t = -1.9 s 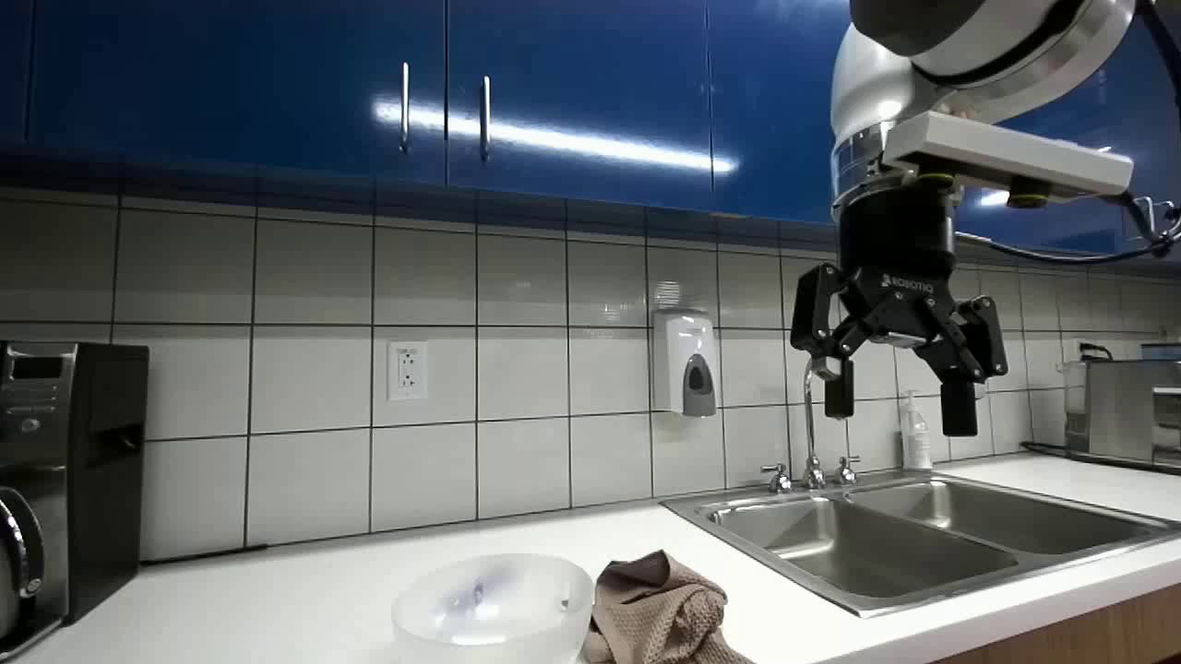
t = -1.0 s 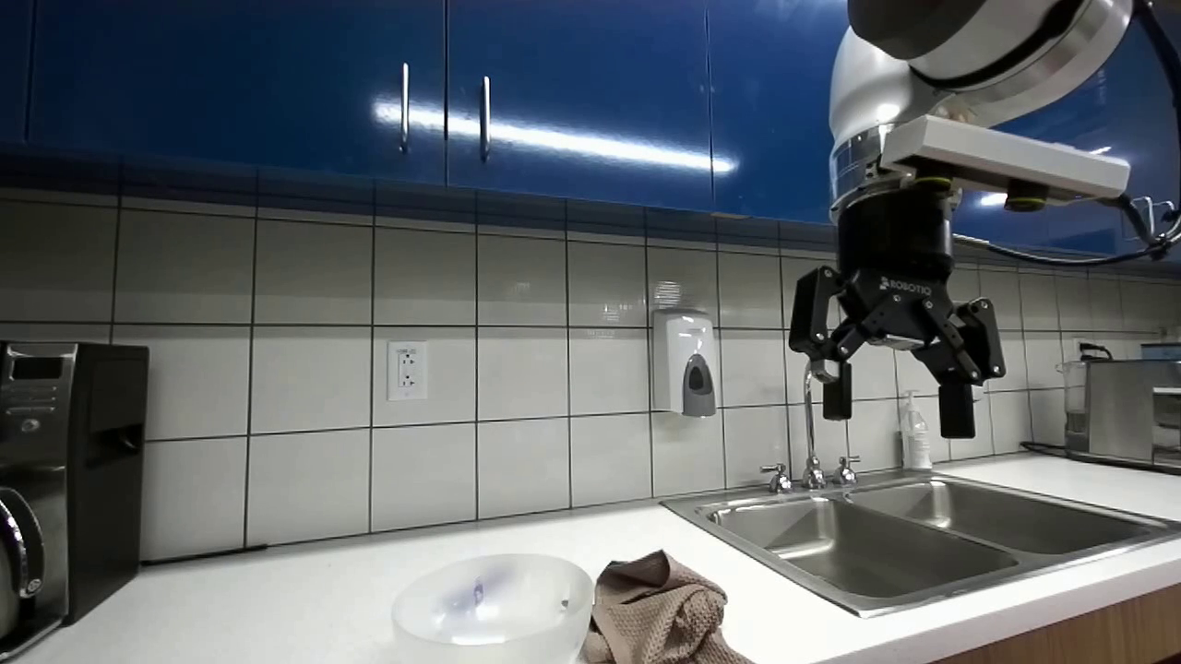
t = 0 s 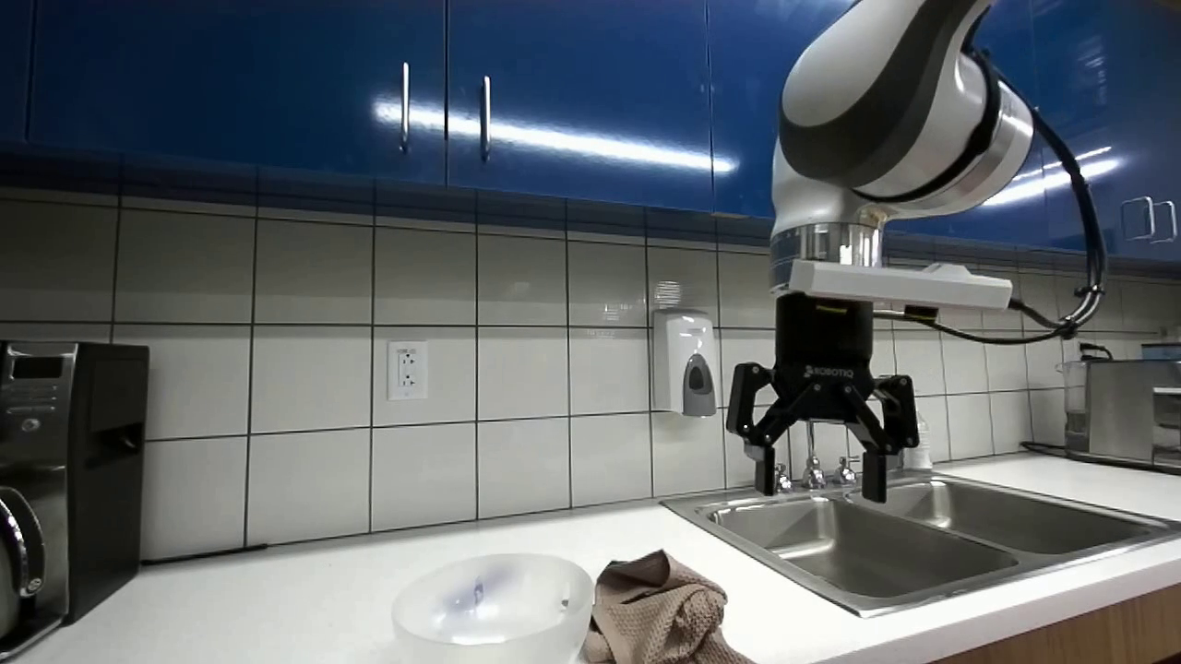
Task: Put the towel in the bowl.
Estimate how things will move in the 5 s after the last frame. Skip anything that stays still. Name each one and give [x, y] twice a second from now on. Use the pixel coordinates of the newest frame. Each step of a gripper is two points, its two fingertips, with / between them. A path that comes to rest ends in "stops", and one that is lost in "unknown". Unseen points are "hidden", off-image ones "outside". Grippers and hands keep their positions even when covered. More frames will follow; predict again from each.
gripper: [866, 499]/[768, 494] [832, 521]/[737, 523] [788, 535]/[697, 536] [756, 552]/[672, 552] [729, 567]/[650, 568] [726, 585]/[650, 587] [728, 595]/[653, 599] [728, 601]/[653, 605] [723, 606]/[647, 609] [717, 609]/[645, 609] [694, 619]/[665, 618]

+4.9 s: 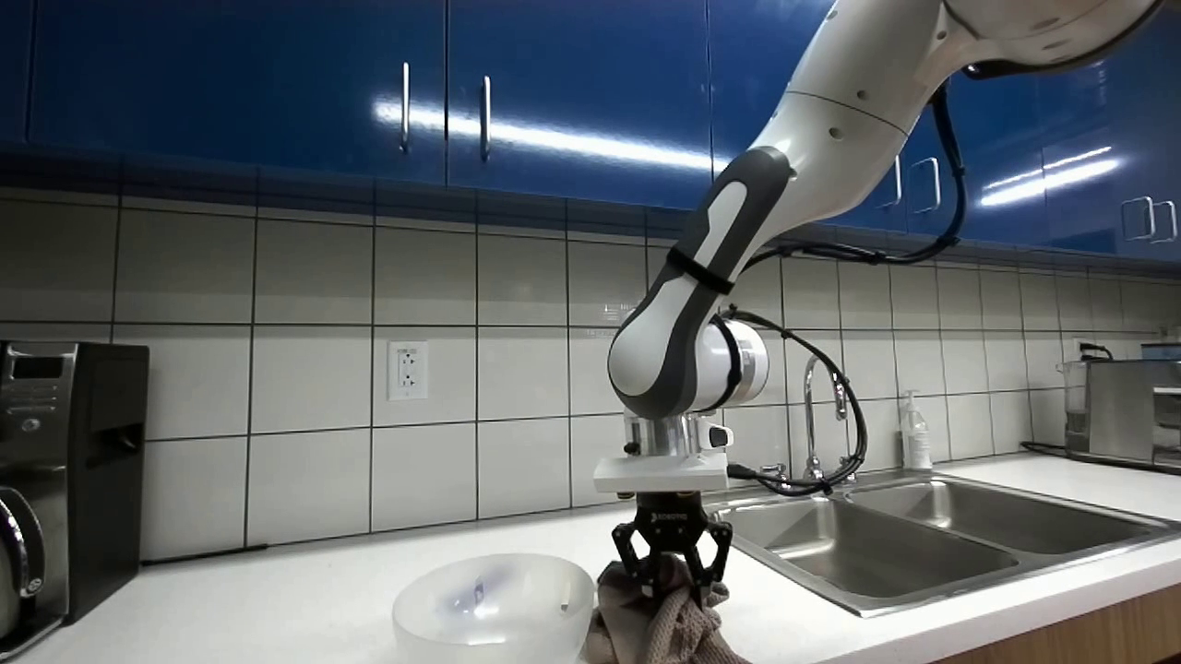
brown towel: [661, 620] [664, 620] [685, 601] [690, 548] [668, 517] [645, 488] [622, 459] [584, 479] [549, 500] [525, 524] [508, 561]
gripper: [701, 618]/[660, 618] [687, 616]/[680, 616] [700, 570]/[694, 569] [694, 496]/[688, 496] [680, 442]/[674, 441] [659, 408]/[653, 407] [628, 407]/[622, 406] [586, 406]/[579, 405] [549, 424]/[541, 423] [513, 445]/[506, 444] [480, 489]/[473, 488]

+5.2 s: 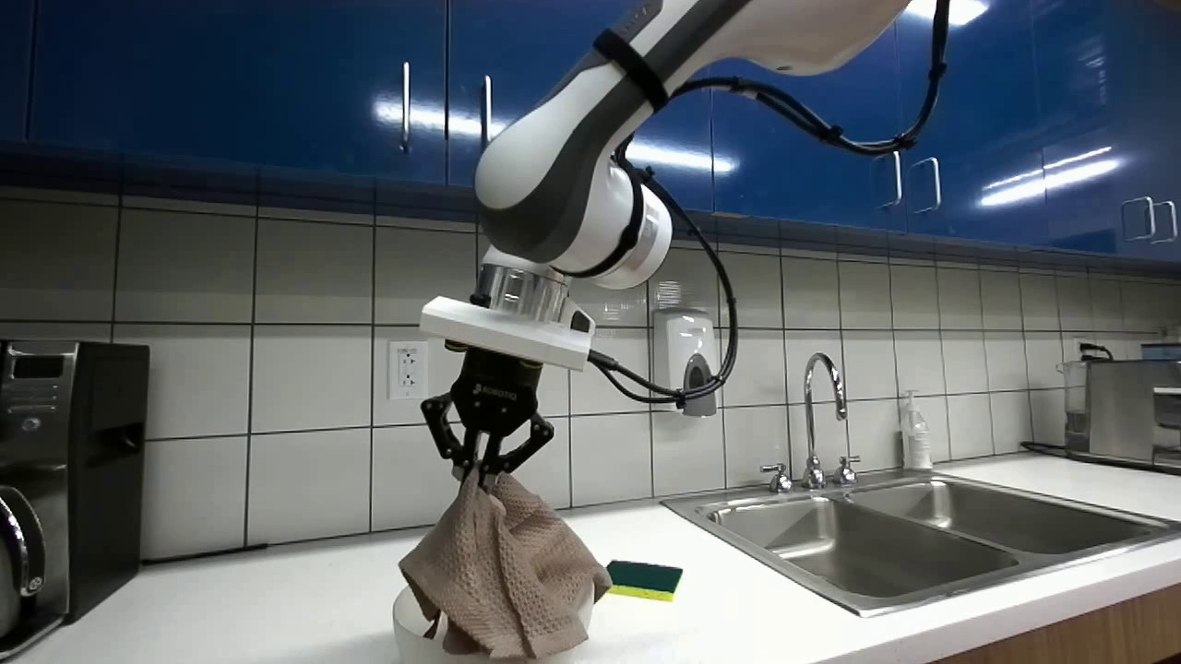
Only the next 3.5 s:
brown towel: [502, 575] [499, 587] [517, 598] stops
gripper: [472, 506]/[464, 505] [466, 528]/[455, 525] [500, 526]/[441, 514] [521, 522]/[439, 506] [587, 502]/[500, 496] [706, 456]/[623, 456] [830, 441]/[745, 443] [880, 450]/[787, 450]

